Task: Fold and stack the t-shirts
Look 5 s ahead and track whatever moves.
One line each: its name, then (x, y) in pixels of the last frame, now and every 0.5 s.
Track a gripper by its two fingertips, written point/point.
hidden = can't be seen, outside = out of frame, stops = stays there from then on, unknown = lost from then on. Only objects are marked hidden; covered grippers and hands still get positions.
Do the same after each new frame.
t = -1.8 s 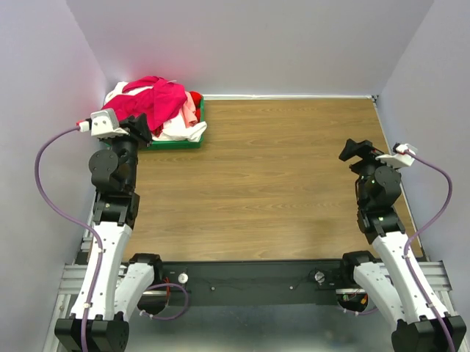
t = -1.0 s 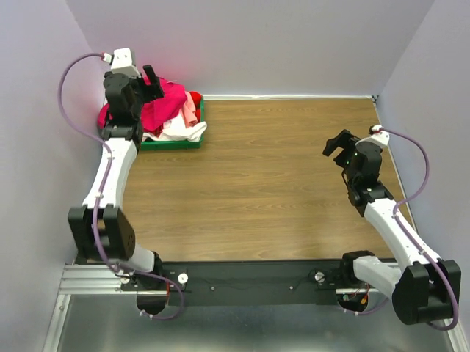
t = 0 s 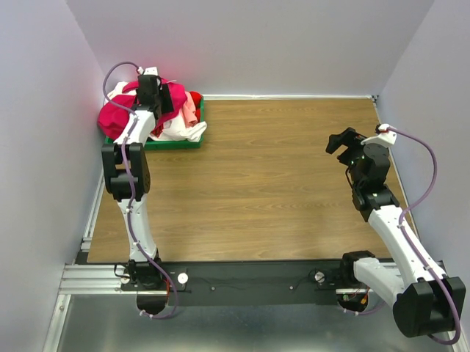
magenta t-shirt: (143, 106) (147, 101) (188, 111) (241, 145) (260, 163) (260, 163) (261, 163) (261, 163) (261, 159) (270, 161) (279, 166)
robot's left gripper: (153, 108)/(167, 106) (160, 97)/(160, 97) (176, 39)/(176, 39) (249, 71)/(249, 71) (242, 126)/(253, 129) (245, 182)/(255, 186) (255, 189)/(265, 194) (256, 191)/(267, 197) (254, 193)/(254, 193) (244, 144)/(244, 144) (229, 140)/(229, 140)
robot's right gripper: (333, 135)/(354, 145) (334, 135)/(355, 145) (333, 134)/(353, 145) (332, 136)/(352, 146) (315, 149)/(333, 157) (284, 164)/(301, 169) (284, 168)/(300, 173) (285, 169)/(297, 173) (290, 171)/(290, 171) (305, 138)/(305, 138) (333, 133)/(333, 133)

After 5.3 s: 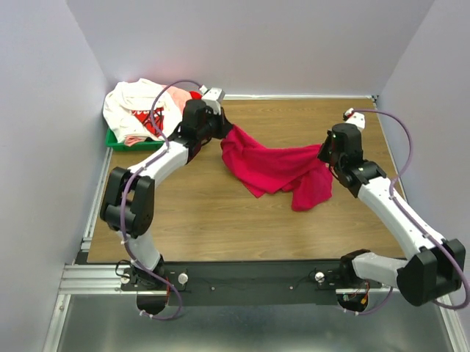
magenta t-shirt: (278, 166) (278, 160) (278, 159) (278, 159) (278, 157) (268, 162) (265, 164) (266, 164) (266, 164) (265, 147) (259, 144)
robot's left gripper: (232, 125)/(232, 125) (230, 124)/(240, 126) (225, 168)/(235, 170) (232, 173)/(242, 175) (233, 171)/(233, 171) (197, 123)/(197, 123) (193, 133)/(193, 133) (192, 133)/(192, 133) (192, 133)/(192, 133) (189, 104)/(189, 104) (177, 128)/(177, 128)
robot's right gripper: (323, 147)/(323, 147) (318, 155)/(318, 155) (308, 153)/(323, 159) (310, 155)/(327, 161) (312, 154)/(330, 161) (305, 169)/(323, 175) (305, 169)/(322, 175) (302, 153)/(316, 157) (304, 155)/(304, 155) (328, 91)/(328, 91) (330, 143)/(334, 145)

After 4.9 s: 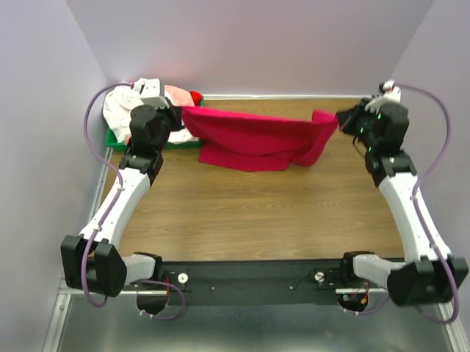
magenta t-shirt: (257, 137) (264, 164) (265, 167) (265, 167) (265, 167) (261, 154) (267, 125) (287, 169) (273, 150) (274, 106) (282, 170)
robot's left gripper: (180, 107)/(180, 107) (177, 137)/(177, 137) (179, 140)/(179, 140) (181, 140)/(181, 140) (181, 140)/(181, 140) (183, 119)/(183, 119) (152, 83)/(152, 83) (166, 78)/(166, 78) (192, 84)/(192, 84) (151, 92)/(151, 92) (133, 98)/(133, 98)
robot's right gripper: (338, 112)/(338, 112) (322, 162)/(337, 170) (317, 182)/(331, 190) (314, 188)/(321, 192) (315, 189)/(315, 189) (326, 130)/(326, 130) (398, 63)/(398, 63) (414, 50)/(414, 50) (366, 56)/(366, 56) (447, 34)/(447, 34) outside

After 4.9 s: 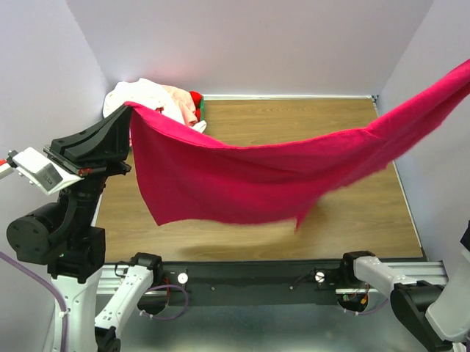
magenta t-shirt: (281, 167) (290, 180) (283, 189) (279, 194) (280, 193) (289, 184) (294, 179) (295, 176) (295, 172) (295, 169) (295, 167)
robot's left gripper: (128, 102)/(128, 102) (195, 88)/(195, 88) (204, 100)/(216, 101) (216, 152)/(227, 153) (221, 159)/(232, 160) (226, 150)/(236, 151) (231, 139)/(241, 140) (224, 148)/(234, 149) (224, 152)/(234, 152) (223, 139)/(232, 139) (221, 137)/(231, 138)
robot's right gripper: outside (370, 38)/(370, 38) (337, 74)/(362, 81) (315, 141)/(336, 149) (310, 157)/(330, 165) (319, 142)/(337, 153) (321, 134)/(338, 144) (323, 139)/(342, 149) (319, 154)/(337, 164) (317, 144)/(334, 154) (315, 145)/(333, 155)

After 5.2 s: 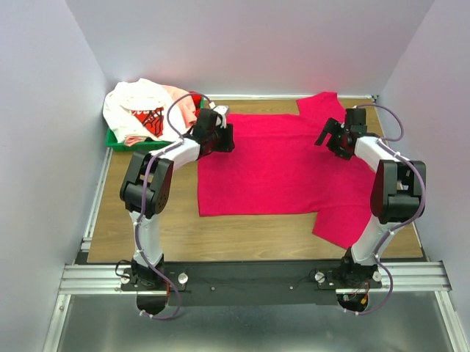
magenta t-shirt: (295, 167) (296, 165) (296, 159) (294, 157) (294, 156) (294, 156) (294, 156) (294, 156) (292, 155) (289, 151) (287, 146)
robot's left gripper: (222, 145)/(232, 146) (222, 147)/(232, 148) (222, 132)/(232, 134) (216, 133)/(226, 134) (196, 170)/(206, 171) (192, 178)/(200, 178) (194, 181)/(201, 180) (198, 183)/(198, 183) (194, 166)/(194, 166) (188, 160)/(188, 160) (191, 145)/(191, 145)
robot's right gripper: (316, 144)/(334, 154) (315, 154)/(333, 164) (314, 149)/(331, 160) (313, 146)/(330, 157) (319, 138)/(337, 149) (319, 148)/(337, 159) (319, 151)/(337, 162) (319, 156)/(337, 166) (311, 169)/(330, 178) (306, 167)/(325, 176) (304, 153)/(321, 161)

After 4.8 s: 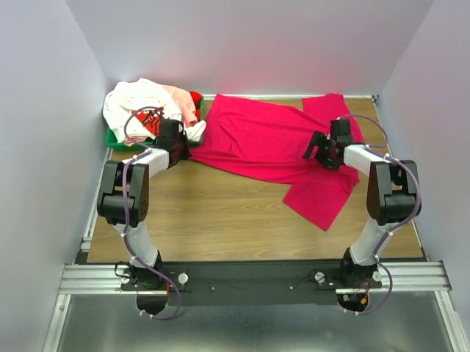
magenta t-shirt: (287, 147) (288, 146) (288, 146) (288, 146) (288, 146) (288, 146) (288, 146) (287, 147) (284, 152) stops
robot's left gripper: (188, 152)/(188, 152) (193, 145)/(193, 145) (194, 145)/(194, 145) (196, 145)/(196, 145) (196, 145)/(196, 145) (196, 145)/(196, 145) (196, 147)/(196, 147) (190, 154)/(190, 154) (185, 168)/(185, 168) (186, 175)/(186, 175) (189, 167)/(189, 167)
robot's right gripper: (304, 157)/(322, 166) (310, 159)/(329, 167) (315, 203)/(332, 211) (318, 222)/(332, 230) (323, 221)/(330, 227) (324, 223)/(325, 224) (326, 218)/(326, 218) (335, 206)/(335, 206) (345, 204)/(345, 204) (343, 199)/(343, 199) (340, 176)/(340, 176)

